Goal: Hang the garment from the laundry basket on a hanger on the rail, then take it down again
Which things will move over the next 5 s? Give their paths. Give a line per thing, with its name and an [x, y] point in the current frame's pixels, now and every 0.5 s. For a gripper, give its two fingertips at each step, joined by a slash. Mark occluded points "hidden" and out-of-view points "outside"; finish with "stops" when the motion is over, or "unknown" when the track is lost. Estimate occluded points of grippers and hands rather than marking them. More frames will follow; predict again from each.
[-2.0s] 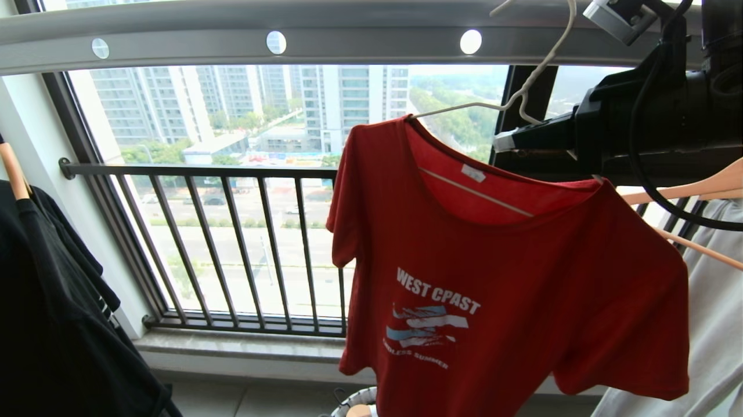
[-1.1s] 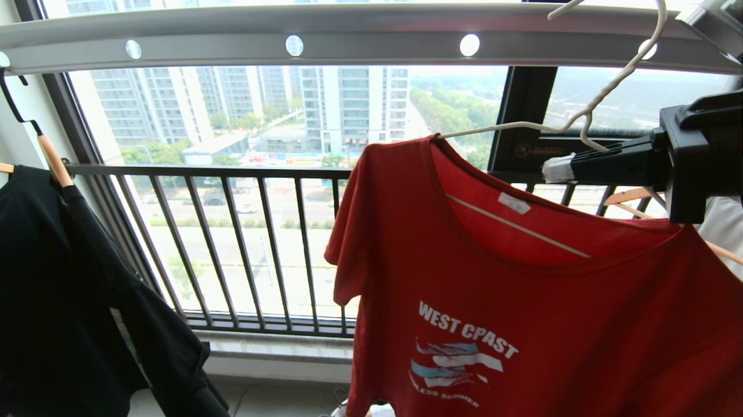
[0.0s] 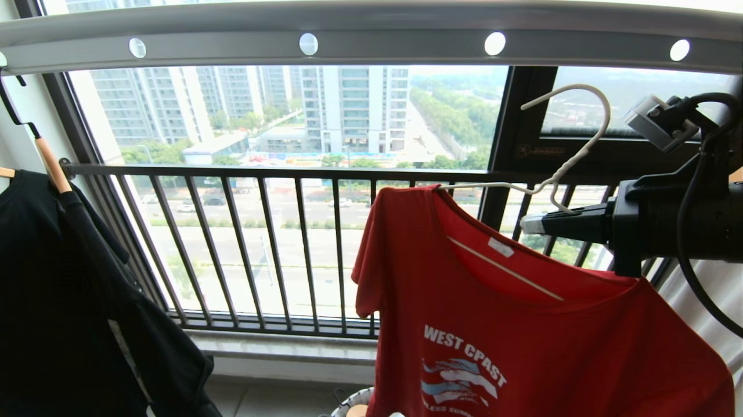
red printed T-shirt: [540, 338] [530, 341] [526, 349] [519, 353] [508, 349] [500, 346] [493, 347] [493, 351] [493, 350] [492, 348] [487, 346]
white wire hanger: [553, 227] [547, 236] [538, 244] [529, 251] [518, 253] [509, 253] [504, 254] [503, 256] [503, 256] stops
robot's left gripper: outside outside outside [71, 327]/[73, 329] [312, 236]/[314, 236] [364, 258]/[388, 263] [365, 236]/[413, 239] [357, 232]/[412, 236] [350, 228]/[408, 230] [352, 223]/[393, 225] [370, 220]/[372, 220]
robot's right gripper: [528, 220]/[529, 219] [524, 227]/[526, 225] [512, 237]/[514, 235] [504, 241]/[506, 240] [489, 240]/[491, 239] [477, 241]/[478, 240] [474, 243]/[475, 242] [472, 247]/[474, 246] [473, 248]/[475, 247] [474, 244]/[476, 243] [477, 241]/[478, 240]

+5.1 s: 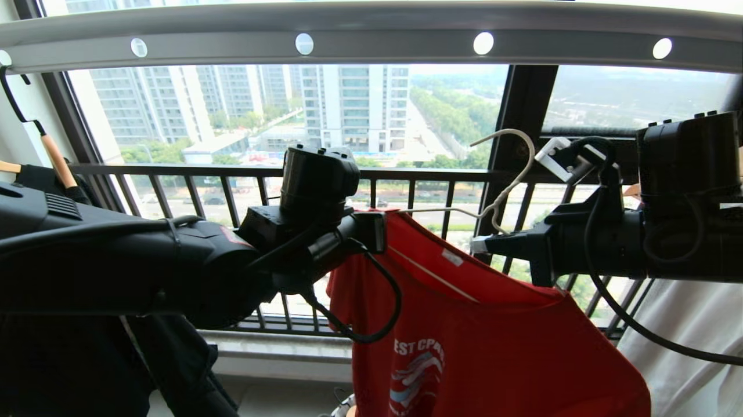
red printed T-shirt: [485, 345] [477, 343] [472, 340] [466, 335] [464, 337] [469, 347] [465, 359] [457, 374] [449, 388] [429, 386] [404, 378]
white wire hanger: [499, 251] [491, 255] [485, 255] [482, 252] [480, 244] [479, 233] [476, 225] [473, 217] [470, 210] [465, 210] [459, 213]
robot's left gripper: [366, 217]/[368, 217] [348, 207]/[350, 207] [341, 214]/[342, 214] [329, 198]/[331, 198] [332, 204]/[333, 203] [348, 219]/[349, 219] [366, 236]/[368, 236] [378, 236]/[380, 236] [419, 289]/[421, 290] [420, 307]/[422, 308] [400, 301]/[402, 301]
robot's right gripper: [477, 242]/[478, 240] [474, 246]/[476, 245] [475, 244]/[477, 243] [476, 244]/[478, 243] [479, 245]/[481, 244] [478, 230]/[480, 229] [471, 202]/[472, 202] [465, 189]/[467, 189] [461, 190]/[463, 190] [456, 194]/[458, 193] [457, 195]/[459, 195]

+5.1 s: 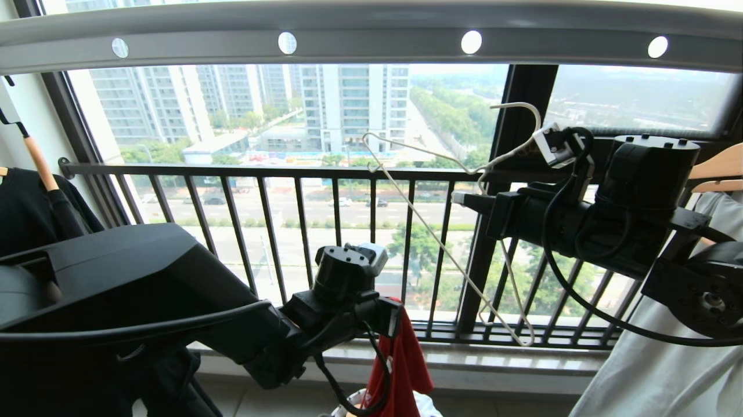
red printed T-shirt: [397, 376] [386, 377] [373, 382] [378, 407] stops
white wire hanger: [457, 213] [457, 213] [457, 215] [457, 215] [457, 216] [454, 220] [449, 234] [488, 240] [578, 236] [573, 223] [590, 210]
robot's left gripper: [396, 298]/[398, 298] [375, 309]/[376, 310] [367, 319]/[372, 321] [352, 314]/[379, 329] [364, 316]/[370, 319] [372, 297]/[373, 298] [349, 251]/[352, 252] [283, 189]/[286, 190] [260, 166]/[262, 167] [262, 165]/[265, 166] [245, 154]/[248, 155]
robot's right gripper: [457, 195]/[459, 195] [457, 195]/[459, 195] [457, 197]/[459, 197] [457, 197]/[459, 197] [457, 199]/[459, 199] [453, 206]/[455, 205] [445, 214]/[448, 213] [466, 223]/[469, 221] [566, 207]/[570, 207] [558, 204]/[562, 203] [567, 191]/[571, 190]

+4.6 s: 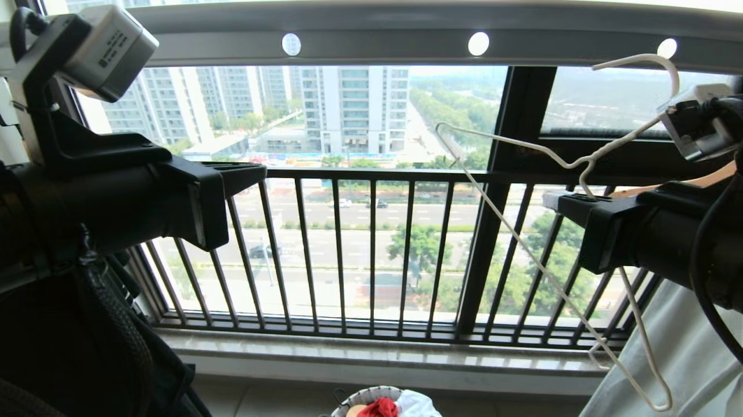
white wire hanger: [569, 220] [596, 207] [623, 194] [641, 182] [627, 177] [617, 173] [613, 172] [610, 171] [626, 184] [644, 197] [648, 202]
robot's left gripper: [261, 164]/[263, 165] [243, 152]/[246, 153] [236, 147]/[239, 147] [235, 146]/[238, 147] [236, 146]/[238, 147] [238, 147]/[240, 148] [237, 147]/[239, 147] [232, 142]/[235, 142] [236, 151]/[239, 152] [213, 184]/[215, 184] [60, 213]/[63, 214]
robot's right gripper: [551, 196]/[555, 196] [578, 188]/[582, 188] [629, 181]/[634, 181] [625, 158]/[629, 158] [617, 161]/[621, 161] [600, 154]/[604, 154] [593, 166]/[597, 165] [597, 163]/[645, 154] [717, 164]/outside outside/[462, 13] outside

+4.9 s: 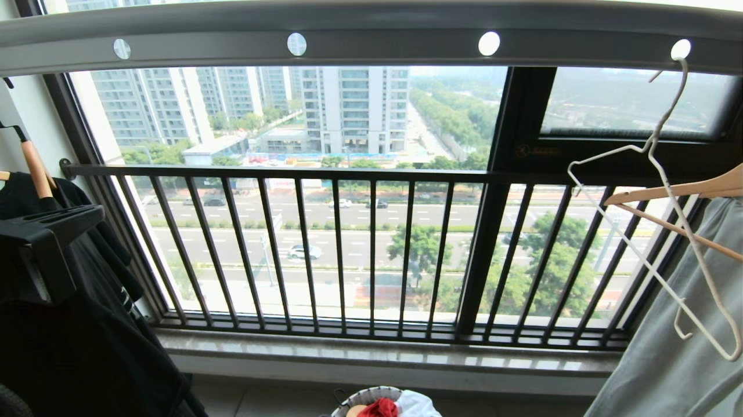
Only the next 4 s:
white wire hanger: [657, 206] [624, 192] [592, 180] [590, 179] [605, 181] [613, 183] [613, 183] [610, 185] [604, 183]
robot's left gripper: [105, 207]/[108, 207] outside outside outside outside outside outside stops

